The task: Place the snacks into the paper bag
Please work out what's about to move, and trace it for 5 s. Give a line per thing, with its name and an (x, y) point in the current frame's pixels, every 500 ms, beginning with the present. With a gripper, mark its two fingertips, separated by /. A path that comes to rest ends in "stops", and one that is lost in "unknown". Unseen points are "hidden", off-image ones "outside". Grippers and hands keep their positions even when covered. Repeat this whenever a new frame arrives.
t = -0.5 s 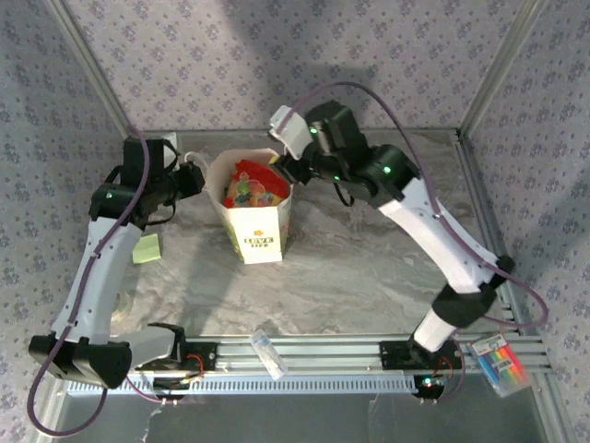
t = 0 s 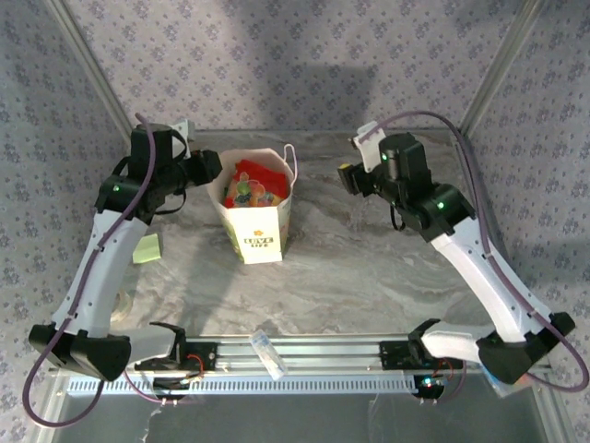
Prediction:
robot's left gripper: (209, 164)/(218, 161) (189, 143)/(202, 139) (162, 132)/(182, 129) (140, 140)/(161, 137) (132, 174)/(151, 169) (147, 208)/(167, 201) (157, 219)/(177, 213) (167, 218)/(189, 214) (161, 215)/(192, 209) stops
robot's right gripper: (345, 166)/(372, 152) (376, 169)/(405, 164) (389, 165)/(419, 162) (393, 163)/(425, 164) (389, 173)/(423, 174) (388, 203)/(421, 201) (398, 212)/(430, 214) (392, 209)/(424, 209) stops

